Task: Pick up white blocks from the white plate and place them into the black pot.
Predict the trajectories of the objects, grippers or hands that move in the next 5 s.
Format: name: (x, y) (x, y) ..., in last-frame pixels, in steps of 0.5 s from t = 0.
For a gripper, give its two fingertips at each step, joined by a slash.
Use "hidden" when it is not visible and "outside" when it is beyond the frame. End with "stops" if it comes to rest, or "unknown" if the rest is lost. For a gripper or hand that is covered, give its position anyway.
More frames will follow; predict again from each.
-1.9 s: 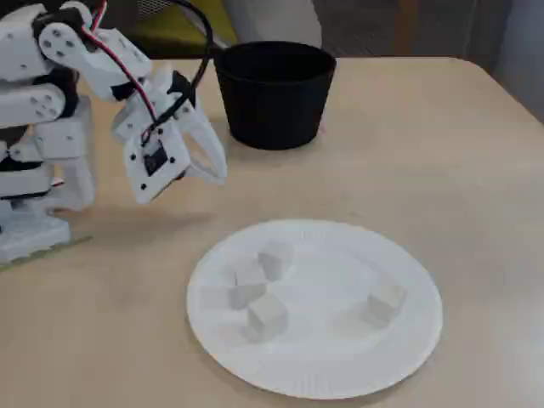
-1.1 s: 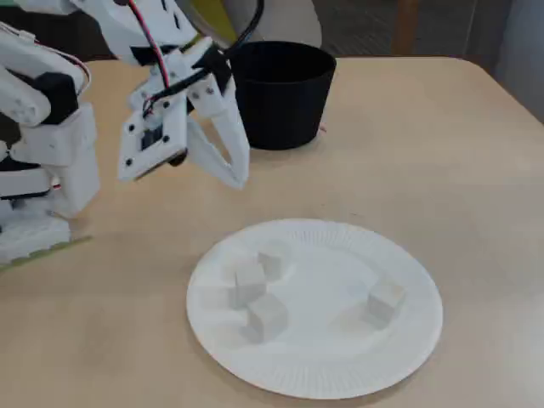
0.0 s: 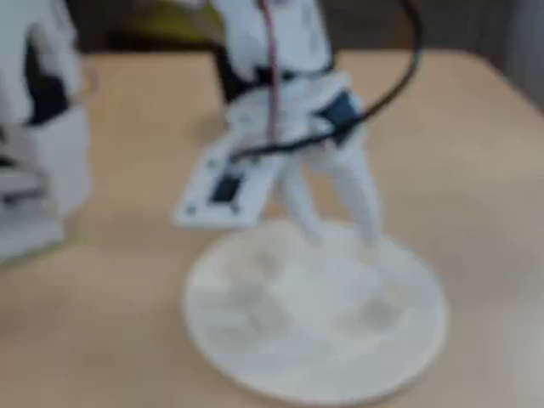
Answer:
white block: (386, 301) (386, 301) (387, 299) (412, 273) (449, 121) (354, 3) (279, 40) hidden hidden hidden hidden
gripper: (320, 244)/(360, 246) (345, 268)/(405, 288) (366, 289)/(421, 309) (374, 302)/(393, 311) (493, 127)/(518, 117) outside (273, 59)/(285, 53) (275, 51)/(298, 38) (321, 48)/(321, 48) (217, 214)/(217, 214) (200, 249)/(252, 246)

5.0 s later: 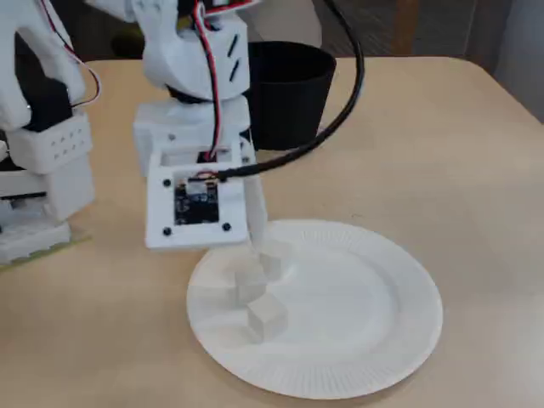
white block: (250, 285) (250, 285) (256, 281) (270, 273) (315, 223) hidden (299, 2) (293, 35) hidden hidden hidden
gripper: (200, 249)/(252, 246) (203, 274)/(262, 273) (220, 280)/(286, 276) (235, 298)/(260, 297) (309, 250)/(331, 244) (382, 20)/(395, 1) outside (289, 40)/(296, 23) (290, 48)/(296, 35) (283, 158)/(283, 157) (219, 243)/(227, 251)

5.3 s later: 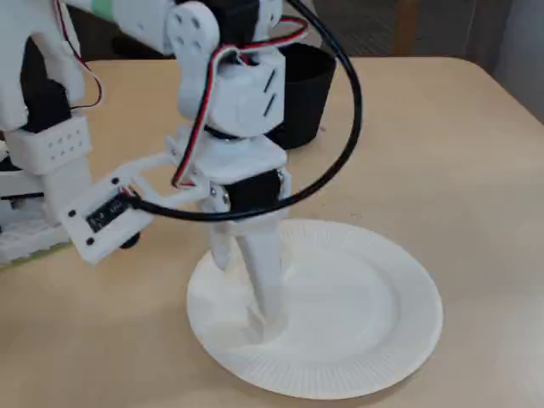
white block: (268, 317) (269, 318) (270, 319) (421, 120) hidden hidden hidden hidden hidden hidden hidden
gripper: (217, 263)/(256, 312) (232, 295)/(267, 333) (264, 325)/(278, 338) (429, 139)/(449, 127) outside (270, 38)/(275, 23) (258, 48)/(269, 15) (275, 56)/(275, 56) (246, 158)/(246, 158) (229, 221)/(240, 222) (242, 236)/(296, 250)

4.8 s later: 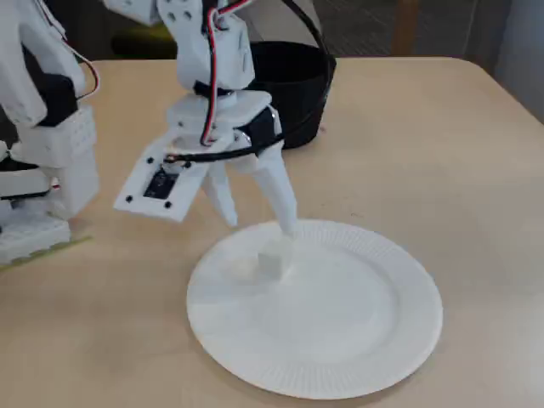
white block: (274, 261) (274, 261) (288, 262) (333, 223) (465, 59) hidden hidden hidden hidden hidden hidden
gripper: (236, 227)/(285, 237) (246, 250)/(302, 266) (269, 269)/(308, 280) (321, 269)/(339, 270) (483, 7)/outside outside (269, 34)/(273, 18) (260, 44)/(268, 10) (268, 46)/(268, 46) (226, 53)/(226, 53) (211, 172)/(211, 172)

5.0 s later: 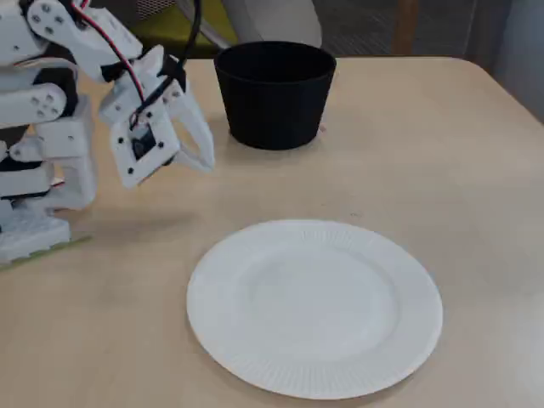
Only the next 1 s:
gripper: (211, 172)/(211, 172) (211, 184)/(211, 183) (210, 185)/(210, 185)

